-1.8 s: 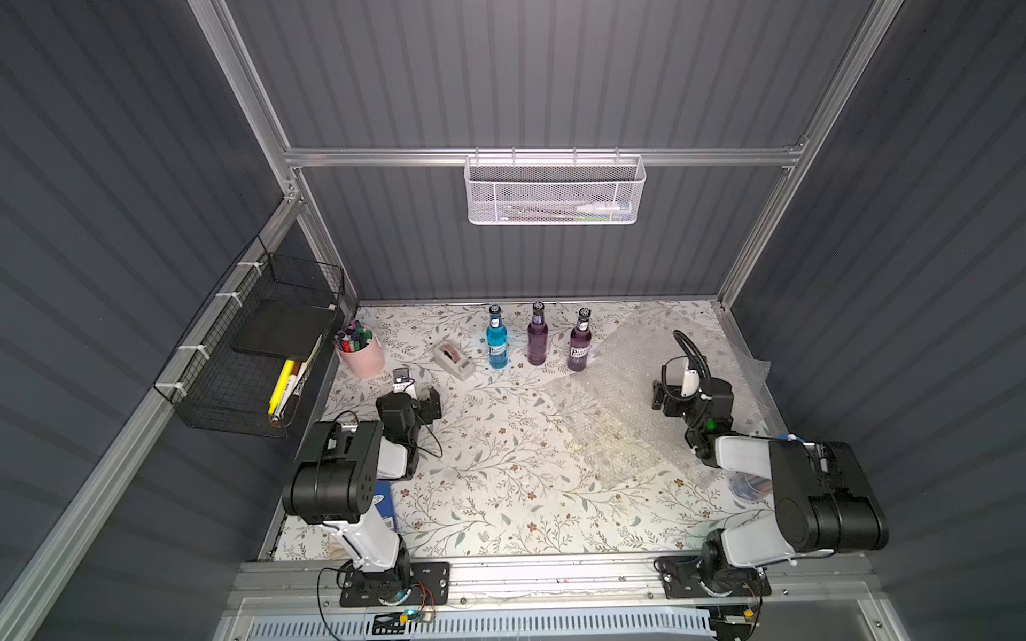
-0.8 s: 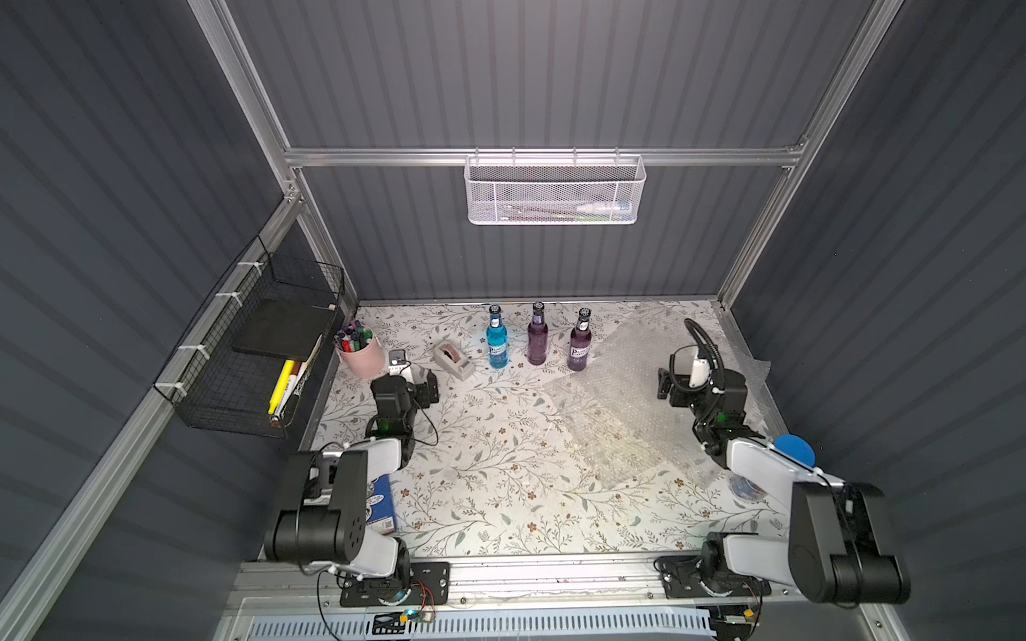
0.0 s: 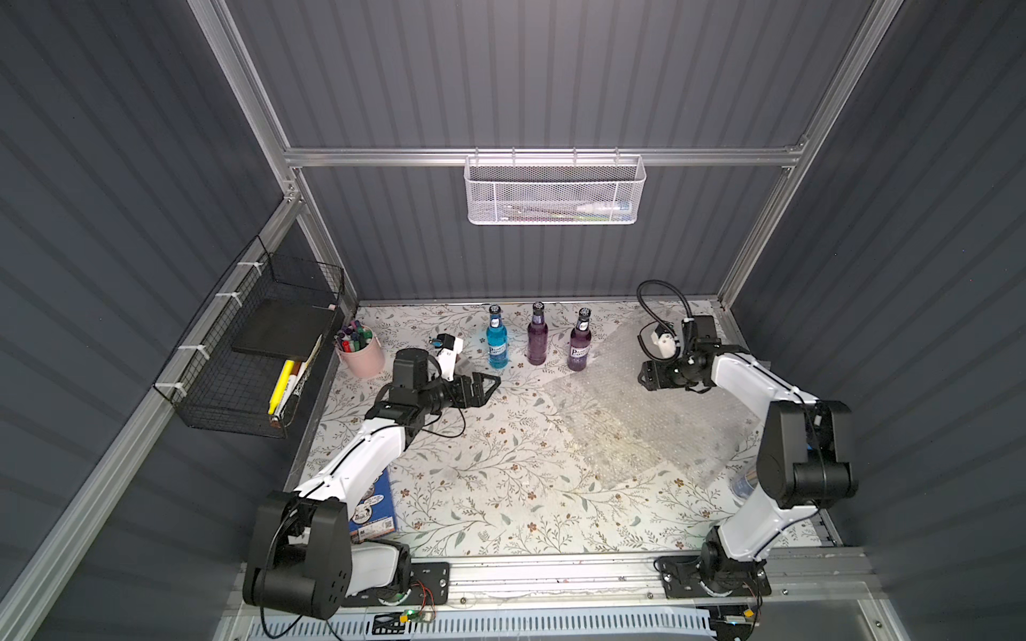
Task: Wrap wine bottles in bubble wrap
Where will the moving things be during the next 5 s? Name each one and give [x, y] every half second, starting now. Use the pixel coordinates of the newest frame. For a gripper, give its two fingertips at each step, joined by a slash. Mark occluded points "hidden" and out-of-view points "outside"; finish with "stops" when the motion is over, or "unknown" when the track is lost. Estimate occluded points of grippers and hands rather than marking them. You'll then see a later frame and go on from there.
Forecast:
clear bubble wrap sheet: [661, 397] [661, 397] [661, 397] [664, 394] [630, 422] [597, 449] [562, 458] [514, 453] [483, 452] stops
left gripper: [486, 402]/[500, 380] [487, 401]/[503, 378] [487, 401]/[503, 378] [487, 405]/[503, 383] [476, 400]/[489, 378] [465, 395]/[475, 374] [453, 394]/[461, 373] [448, 396]/[454, 374] [448, 399]/[455, 377] stops
right gripper: [649, 389]/[640, 377] [646, 391]/[636, 380] [654, 386]/[646, 378] [662, 372]/[656, 364] [603, 402]/[596, 395] [545, 433]/[537, 427] [501, 438]/[493, 429] [473, 424]/[464, 414] [476, 425]/[463, 415] [494, 449]/[480, 440] [517, 482]/[507, 474]

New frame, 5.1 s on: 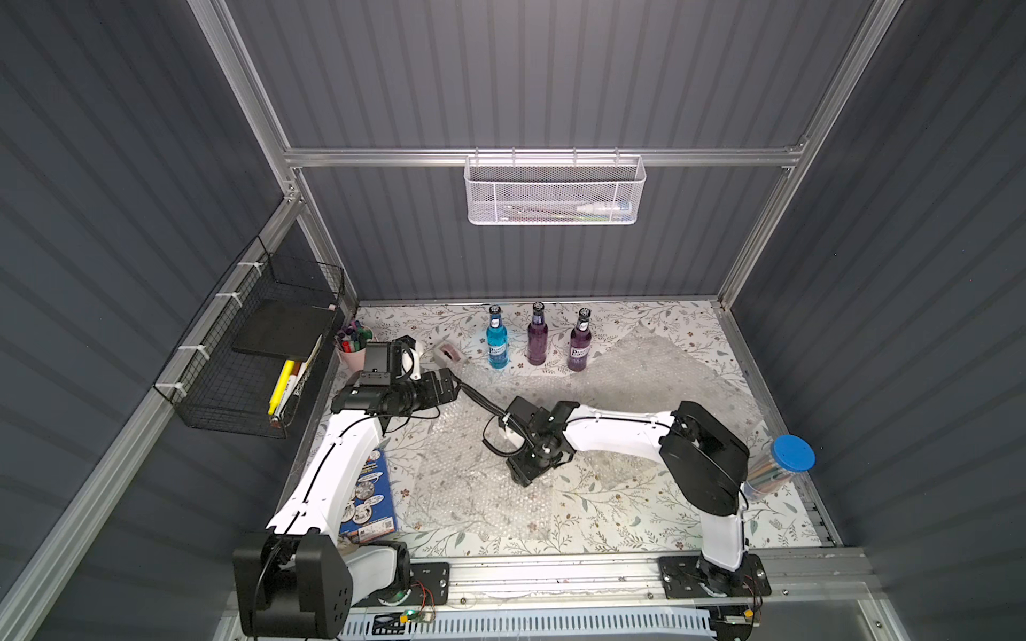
blue glass bottle: [497, 340] [497, 340] [497, 340] [497, 340] [497, 340] [497, 340] [497, 336] [489, 336] [455, 381] [460, 429] [474, 466]
clear bubble wrap sheet: [481, 457] [503, 458] stops
left gripper: [454, 399]/[462, 380] [457, 396]/[465, 378] [481, 372]/[491, 354] [487, 357]/[502, 337] [492, 351]/[505, 330] [494, 333]/[505, 319] [493, 325]/[504, 313] [483, 325]/[495, 315] [454, 370]/[468, 359] [467, 420]/[481, 408] [497, 461]/[510, 450]
right gripper: [524, 486]/[515, 478] [543, 490]/[531, 481] [564, 450]/[540, 437] [595, 423]/[571, 404] [600, 421]/[574, 402] [603, 420]/[577, 401] [604, 419]/[578, 399] [606, 417]/[579, 398] [606, 420]/[579, 401] [610, 427]/[582, 407] [617, 433]/[590, 411]

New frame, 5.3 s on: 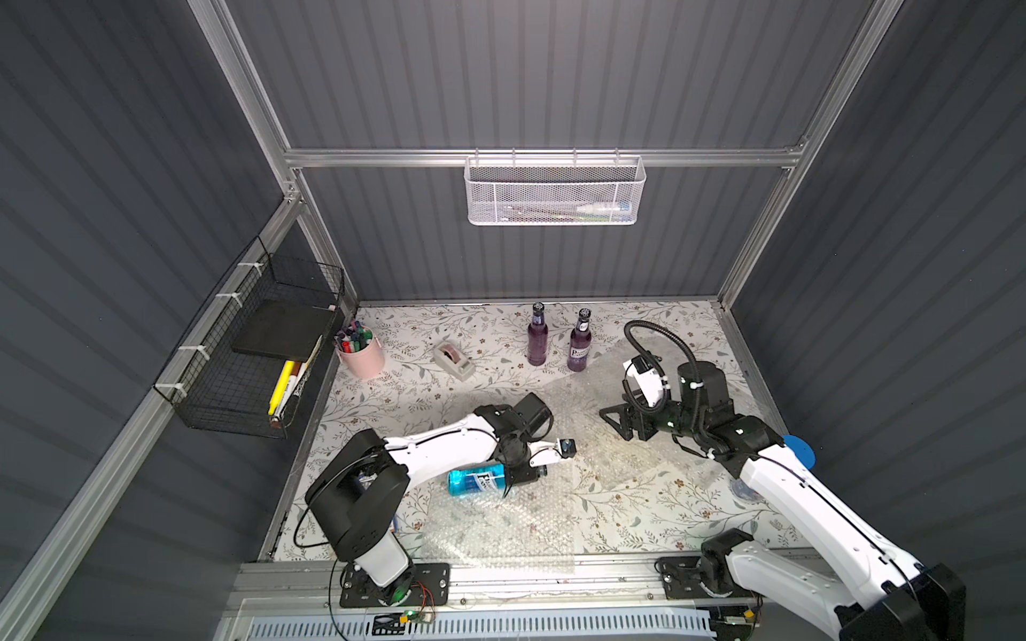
left gripper: [535, 479]/[545, 470] [547, 487]/[555, 478] [552, 493]/[558, 476] [533, 479]/[549, 463] [507, 463]/[531, 449] [492, 456]/[516, 442] [484, 447]/[505, 432] [477, 435]/[495, 419] stops
right gripper: [625, 437]/[600, 413] [628, 437]/[603, 412] [610, 428]/[584, 412] [578, 421]/[557, 410] [549, 418]/[531, 410] [538, 417]/[520, 410] [554, 448]/[531, 440] [572, 511]/[544, 503] [569, 529]/[546, 524] [568, 508]/[549, 502] [557, 479]/[543, 473]

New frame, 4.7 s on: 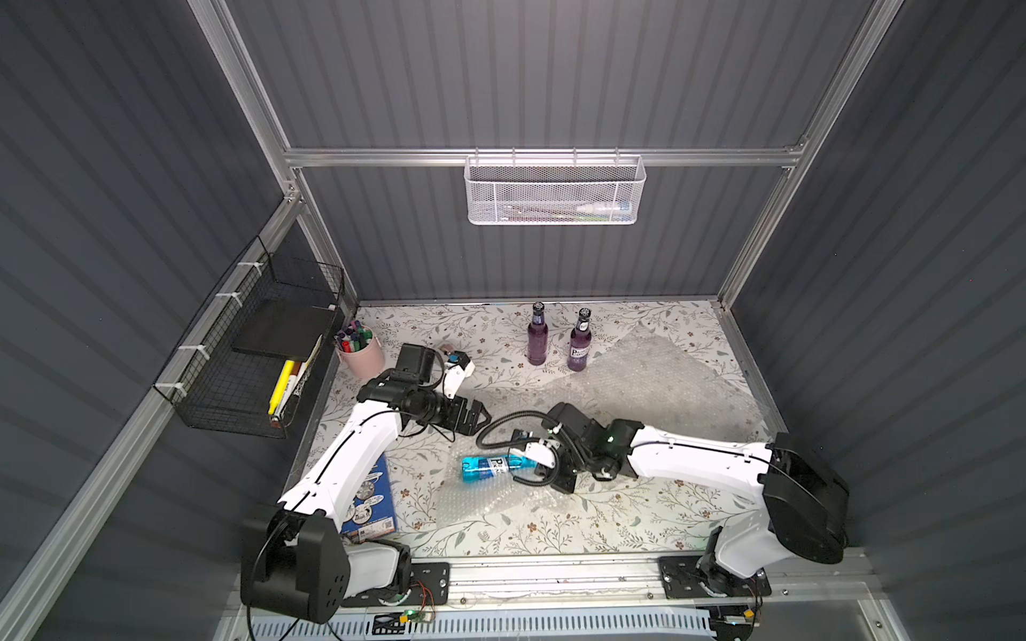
left gripper: [473, 434]/[491, 418] [470, 433]/[488, 421] [477, 466]/[498, 460] [488, 457]/[509, 454] [496, 444]/[517, 440] [501, 432]/[522, 427] [501, 422]/[520, 415] [486, 403]/[504, 395] [474, 413]/[489, 402] [460, 455]/[483, 444] [467, 479]/[493, 475]
right gripper: [569, 492]/[553, 486] [550, 471]/[537, 466] [550, 463]/[539, 458] [552, 462]/[538, 457] [584, 468]/[558, 455] [590, 476]/[556, 461] [558, 488]/[525, 479] [545, 478]/[513, 472] [562, 485]/[531, 482] [571, 497]/[539, 495] [571, 499]/[539, 498]

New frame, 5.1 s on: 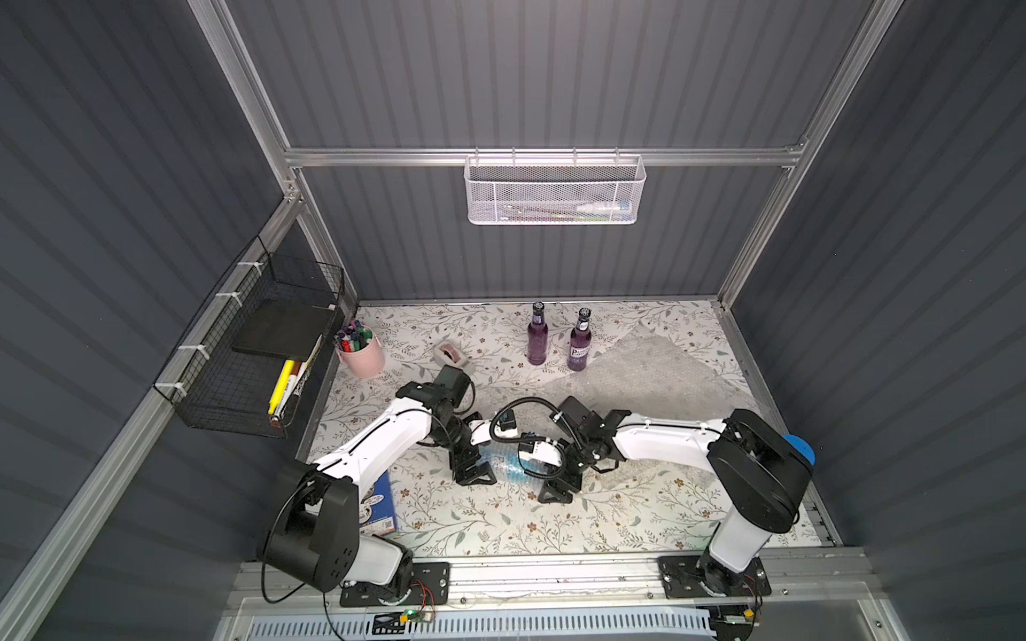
left gripper: [468, 484]/[495, 481] [473, 482]/[498, 482] [475, 480]/[499, 482] [475, 479]/[499, 482] [475, 479]/[498, 481] [470, 477]/[493, 476] [460, 473]/[485, 470] [455, 470]/[481, 464] [442, 472]/[470, 460] [433, 492]/[463, 478] [456, 498]/[483, 493]
right gripper: [571, 500]/[539, 498] [572, 495]/[539, 491] [568, 498]/[534, 493] [562, 504]/[527, 498] [554, 501]/[521, 496] [549, 496]/[518, 492] [547, 495]/[514, 491] [554, 491]/[520, 485] [551, 494]/[517, 488] [551, 482]/[521, 484] [553, 475]/[525, 482]

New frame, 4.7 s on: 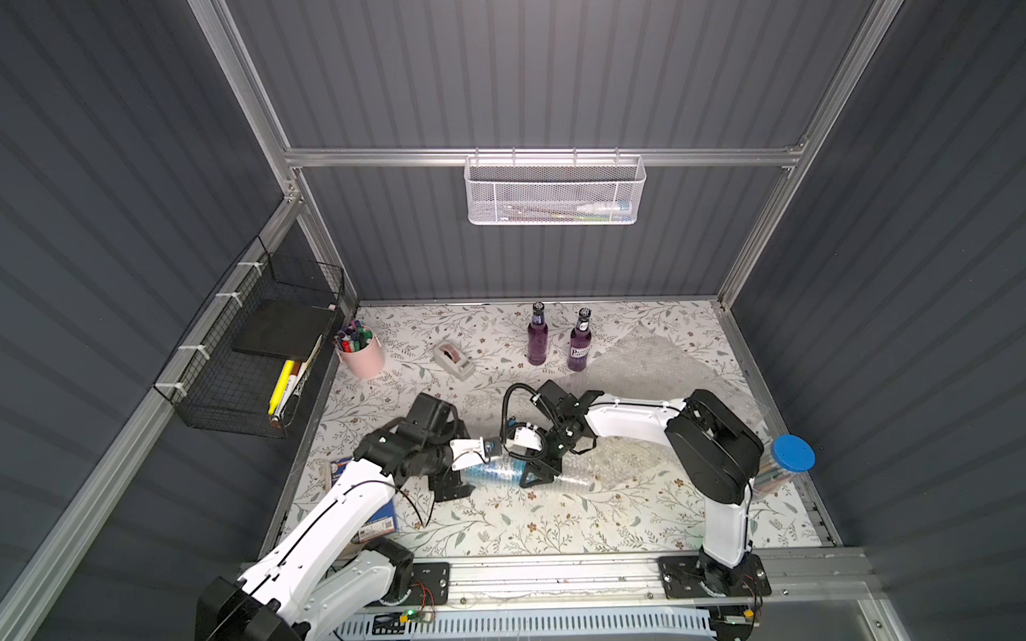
blue glass bottle: [513, 471] [517, 472] [521, 473] [528, 468] [529, 461] [525, 464] [521, 472] [522, 476] [526, 477] [529, 478] [537, 482]
clear bubble wrap sheet: [521, 471] [524, 472] [528, 473] [532, 468] [531, 461] [528, 463] [527, 471] [531, 476] [536, 478] [538, 479] [546, 483]
left gripper: [443, 500]/[473, 490] [465, 496]/[489, 495] [478, 490]/[500, 491] [483, 482]/[507, 484] [487, 474]/[510, 480] [485, 470]/[508, 474] [479, 467]/[503, 467] [463, 483]/[490, 477] [458, 501]/[487, 497] [471, 496]/[495, 498] [477, 493]/[501, 494]
right gripper: [551, 481]/[521, 484] [554, 472]/[527, 480] [557, 467]/[531, 476] [579, 481]/[547, 482] [580, 502]/[548, 502] [571, 505]/[541, 506] [564, 502]/[534, 501] [560, 493]/[529, 494] [559, 485]/[528, 490] [561, 485]/[530, 493] [570, 483]/[538, 487]

